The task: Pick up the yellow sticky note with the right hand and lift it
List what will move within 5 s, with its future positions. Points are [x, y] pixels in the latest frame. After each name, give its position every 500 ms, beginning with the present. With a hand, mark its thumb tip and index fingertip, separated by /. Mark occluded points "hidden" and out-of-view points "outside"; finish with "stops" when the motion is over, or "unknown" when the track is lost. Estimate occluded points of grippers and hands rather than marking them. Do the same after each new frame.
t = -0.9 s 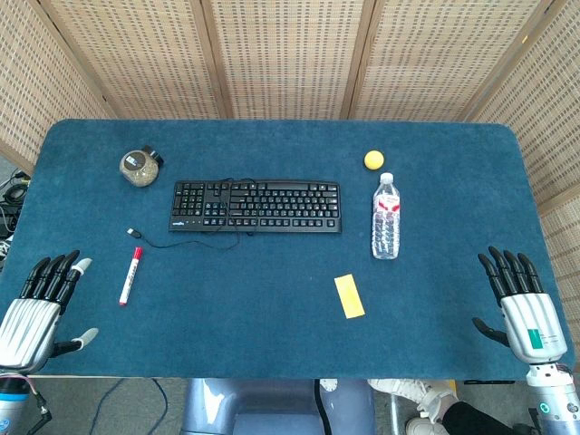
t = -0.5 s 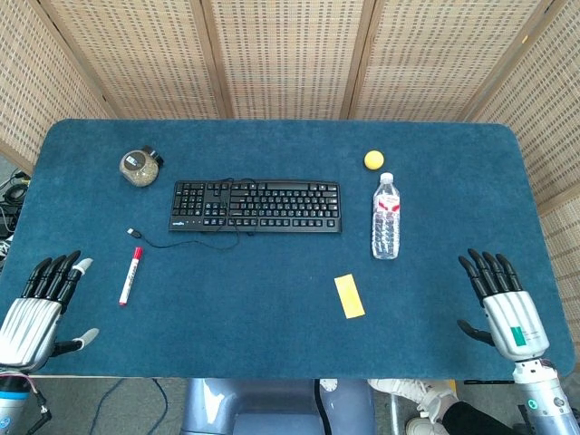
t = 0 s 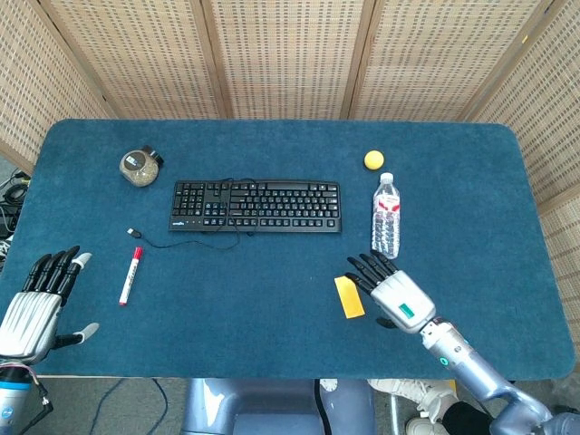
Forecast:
yellow sticky note: [349, 296] [349, 296] [349, 296] [349, 296] [348, 295] [350, 296] [349, 296] [349, 296] [348, 296] [347, 296] [343, 266]
right robot hand: [377, 320]/[346, 274] [362, 320]/[329, 281] [364, 318]/[334, 282] [359, 314]/[331, 279] [354, 308]/[328, 276] [363, 313]/[335, 278] [361, 311]/[341, 287] [360, 309]/[344, 291] [357, 308]/[346, 294] [354, 306]/[344, 293] [339, 260]/[330, 246]

